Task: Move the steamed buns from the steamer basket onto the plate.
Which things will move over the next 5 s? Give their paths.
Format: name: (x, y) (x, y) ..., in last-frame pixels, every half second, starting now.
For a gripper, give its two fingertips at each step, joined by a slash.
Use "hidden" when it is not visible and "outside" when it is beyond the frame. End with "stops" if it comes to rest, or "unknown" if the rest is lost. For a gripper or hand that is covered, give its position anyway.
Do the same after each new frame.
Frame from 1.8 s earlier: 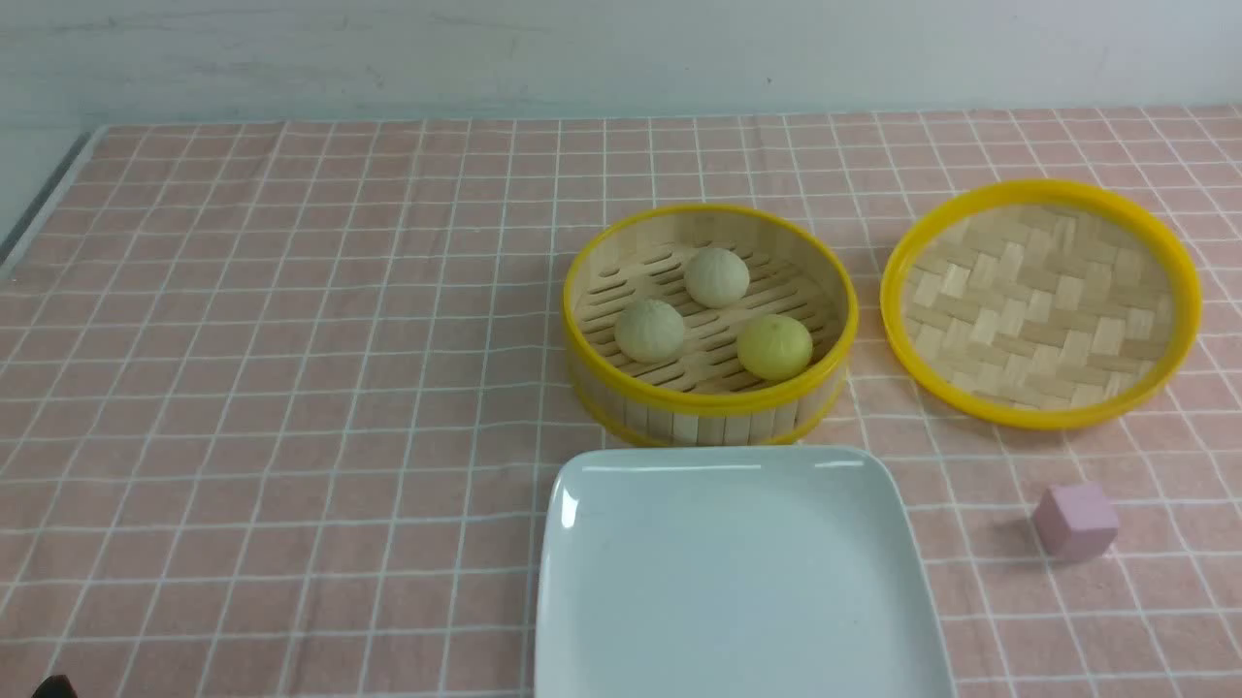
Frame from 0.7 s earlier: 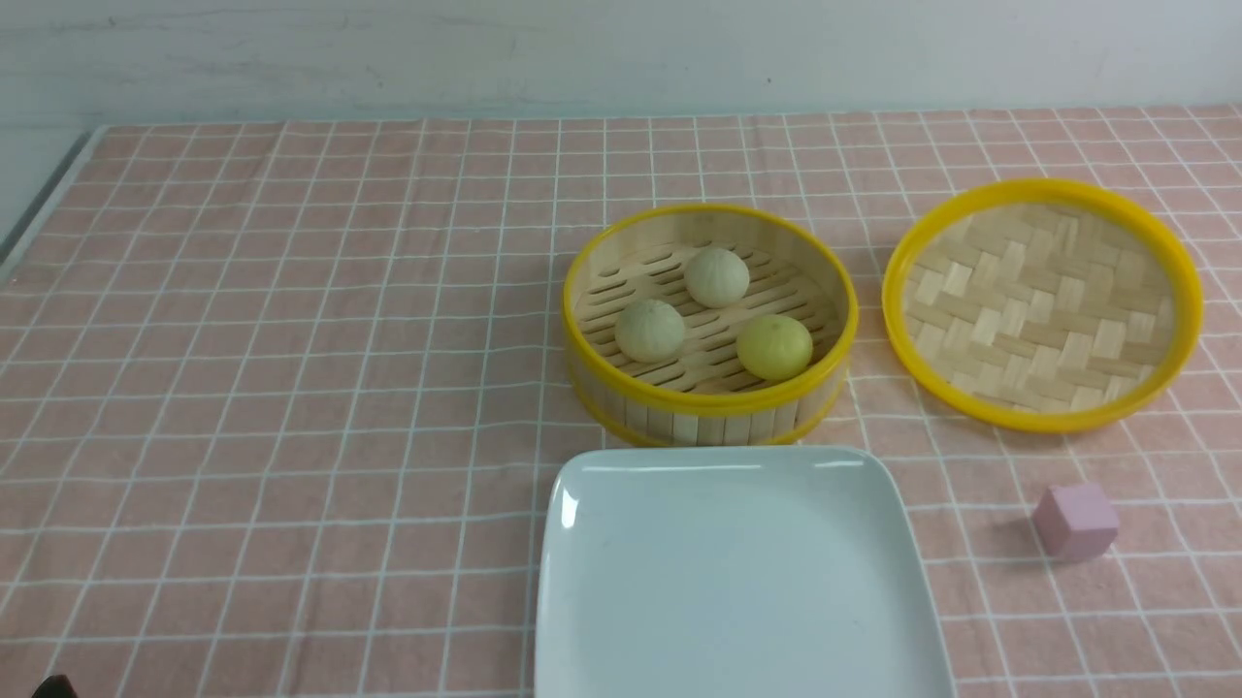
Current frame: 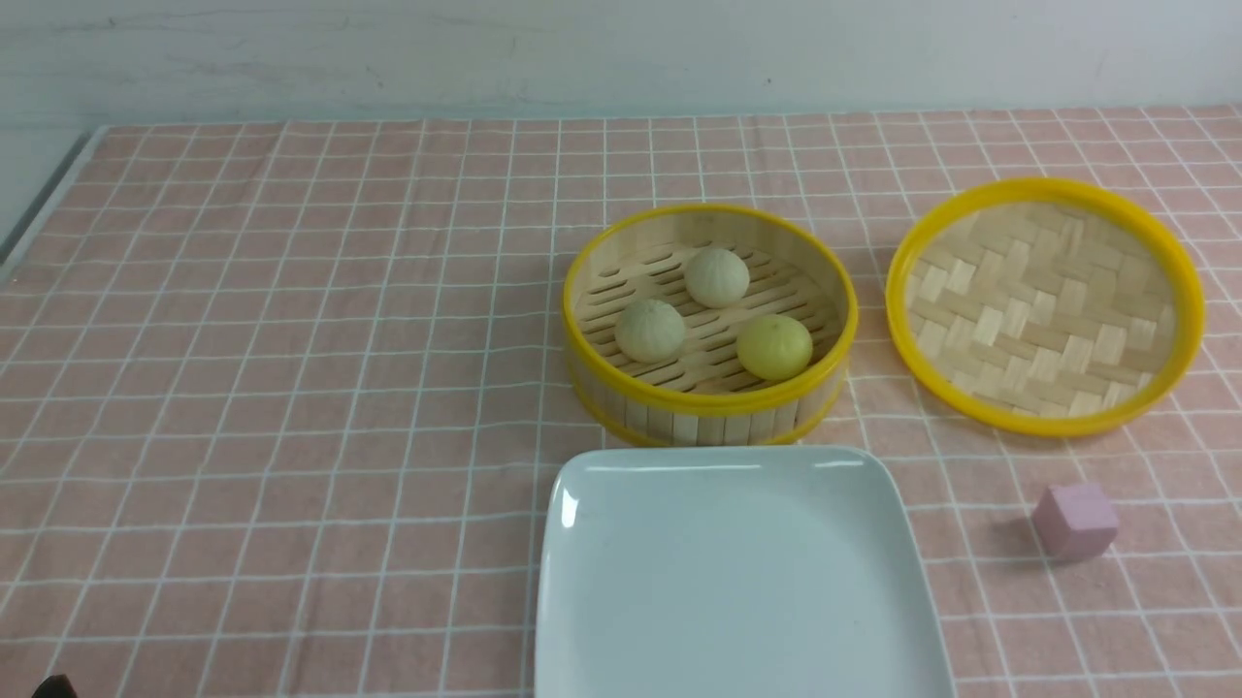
yellow steamed bun: (774, 347) (774, 347) (774, 347) (774, 347) (774, 347) (774, 347) (774, 347) (774, 347) (775, 347) (773, 292) (802, 252)
robot's left gripper: outside outside outside outside outside outside/(53, 479) (268, 366)/(322, 372) (316, 351)/(362, 363) (300, 328)/(348, 342) (295, 322)/(343, 336) (295, 318)/(344, 332)
robot's right gripper: outside outside outside outside outside (1233, 31)/outside (992, 106)/(1011, 98) (787, 273)/(814, 246) (775, 335)/(805, 309) (774, 339)/(784, 329) (803, 53)/(804, 52)

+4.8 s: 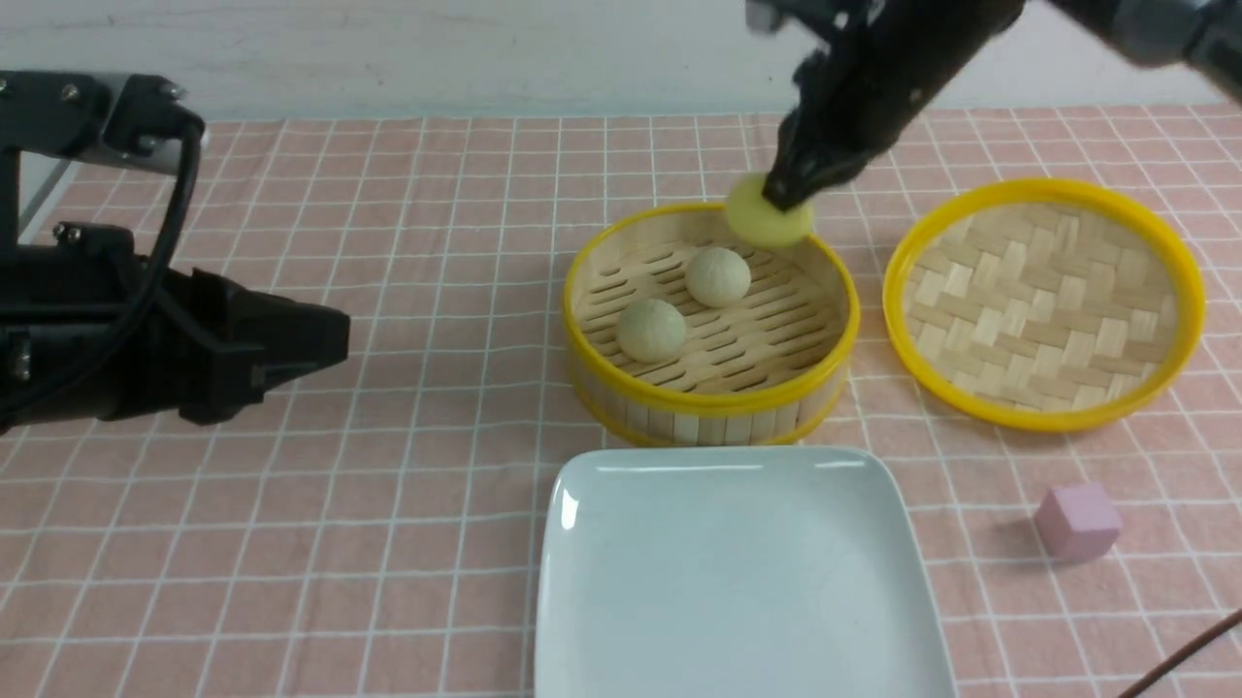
yellow steamed bun: (769, 209) (852, 316) (883, 417) (835, 509) (829, 527) stops
white steamed bun: (716, 277) (716, 277) (716, 277) (716, 277) (716, 277) (716, 277) (716, 277) (717, 277) (720, 273) (760, 133) (785, 189)
robot's left gripper: (295, 320)/(343, 334) (292, 315)/(342, 328) (291, 311)/(341, 325) (292, 306)/(341, 319) (291, 303)/(341, 318) (291, 302)/(340, 318) (306, 322)/(353, 339) (317, 340)/(363, 359) (312, 337)/(358, 356) (306, 330)/(353, 349) (299, 322)/(347, 340)
robot's right gripper: (778, 197)/(779, 196) (878, 62)/(880, 62) (864, 435)/(866, 434) (820, 529)/(822, 527) (791, 500)/(832, 448) (790, 243)/(830, 207) (735, 218)/(777, 190) (712, 267)/(749, 240) (723, 267)/(732, 261) (759, 98)/(761, 97) (751, 71)/(753, 70)

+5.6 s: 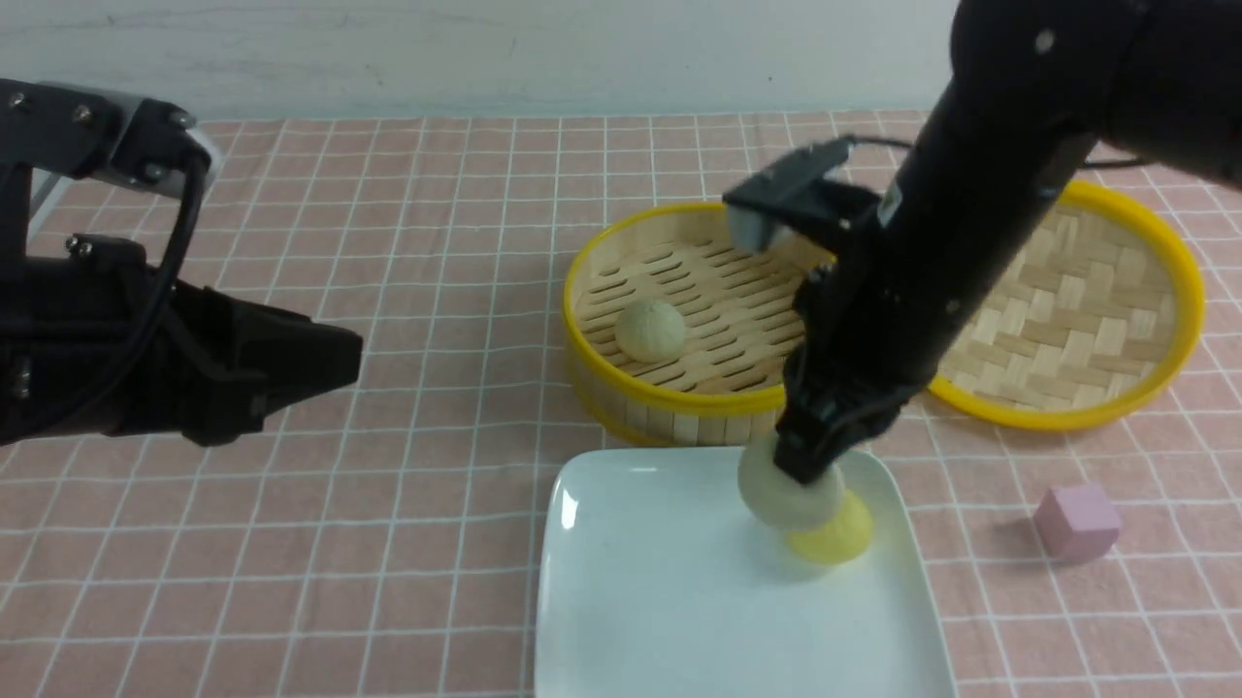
white steamed bun: (790, 481) (751, 512) (730, 514) (743, 536) stops
robot's left gripper: (309, 336)/(355, 355) (308, 335)/(355, 354) (308, 335)/(355, 354) (309, 336)/(355, 355) (331, 337)/(375, 354) (329, 277)/(373, 297) (329, 168)/(368, 183) (575, 218)/(613, 245) (627, 287)/(662, 313) (632, 294)/(676, 323) (638, 294)/(671, 314)
robot's right gripper: (792, 464)/(794, 462) (745, 492)/(746, 490) (729, 502)/(731, 500) (722, 520)/(743, 486) (688, 373)/(726, 314) (830, 20)/outside outside outside outside stops

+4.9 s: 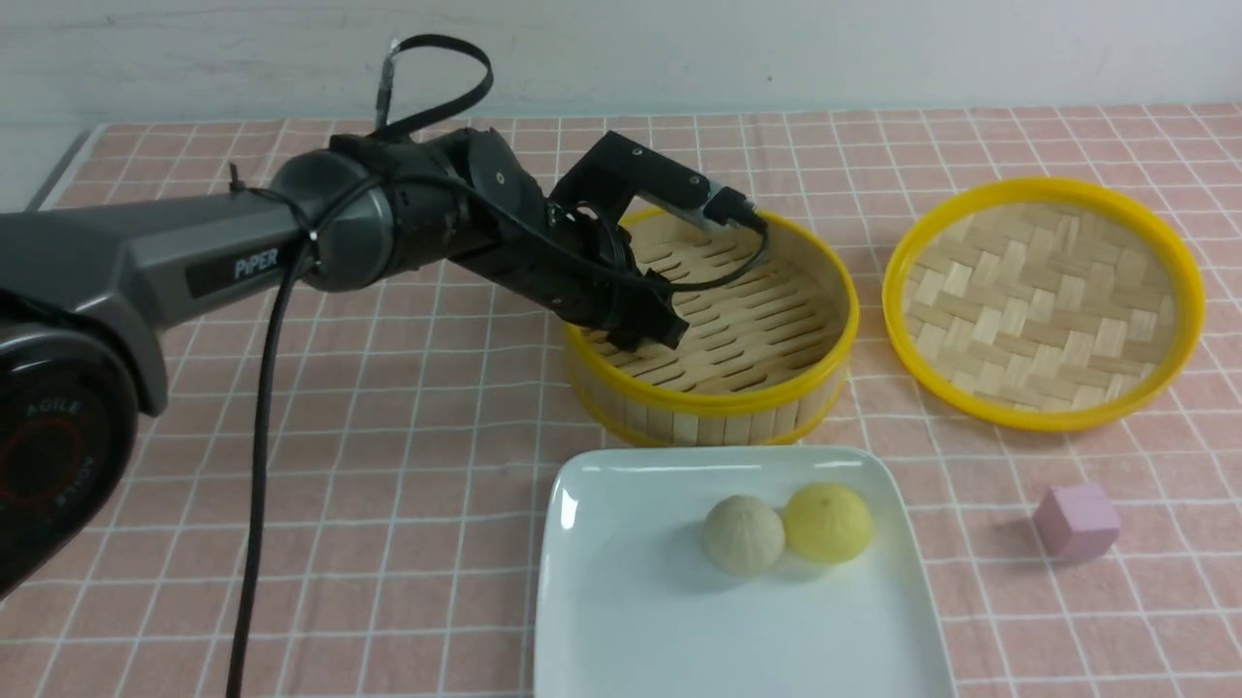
white steamed bun: (650, 330) (647, 330) (642, 343) (636, 360) (633, 393) (636, 457) (638, 520) (636, 549) (631, 565) (629, 576) (629, 576)
robot's left gripper: (634, 303)/(676, 329) (654, 309)/(657, 310) (661, 225)/(663, 226) (646, 260)/(648, 261) (659, 427)/(661, 428) (663, 450)/(666, 452) (655, 498)/(657, 500) (608, 506)/(660, 547) (650, 254)/(709, 292) outside outside

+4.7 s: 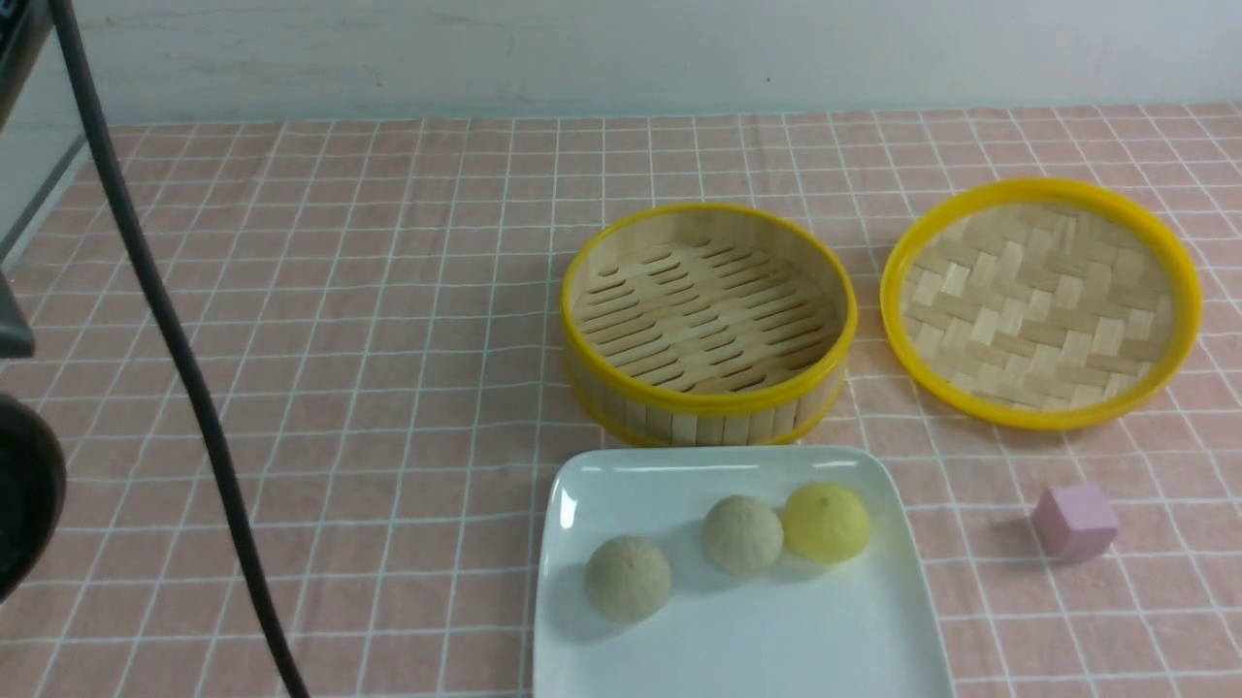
robot's right gripper: outside outside outside outside outside outside (1240, 642)/outside (1196, 686)/(1232, 655) (1181, 679)/(1218, 646) stops

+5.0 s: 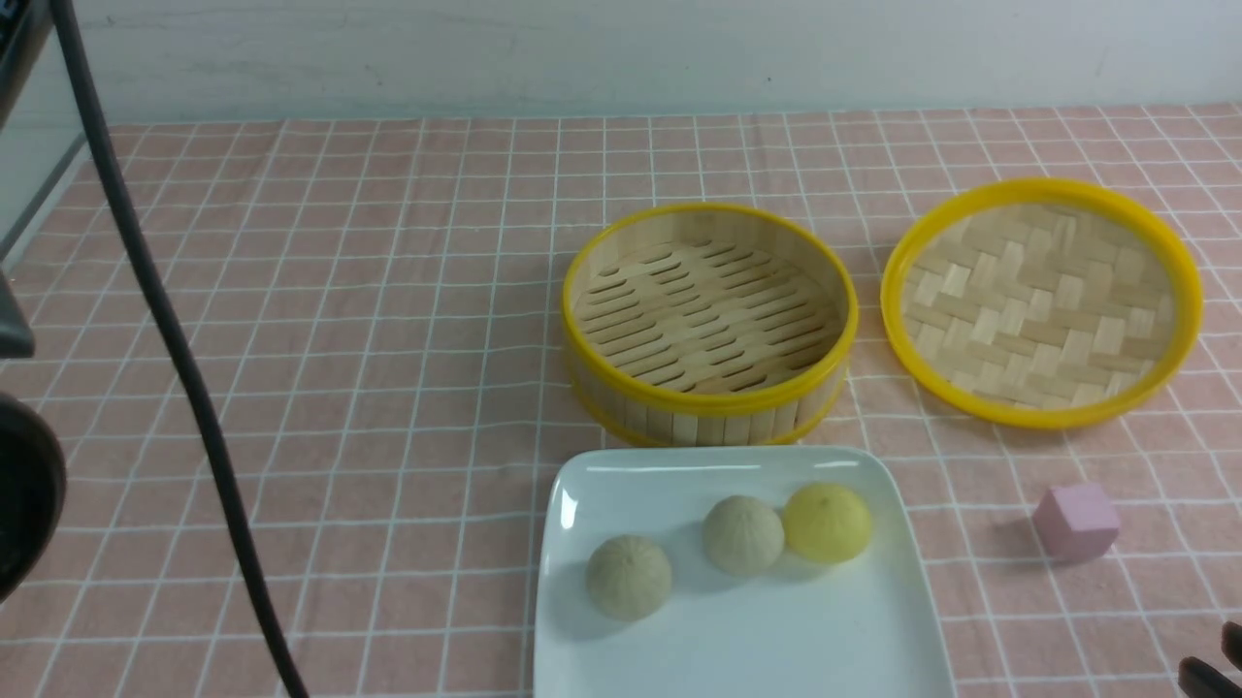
robot's left gripper: outside outside (426, 49)/(502, 76) (113, 354)/(200, 361) outside/(65, 537) outside/(57, 631) outside/(71, 687) outside outside outside outside

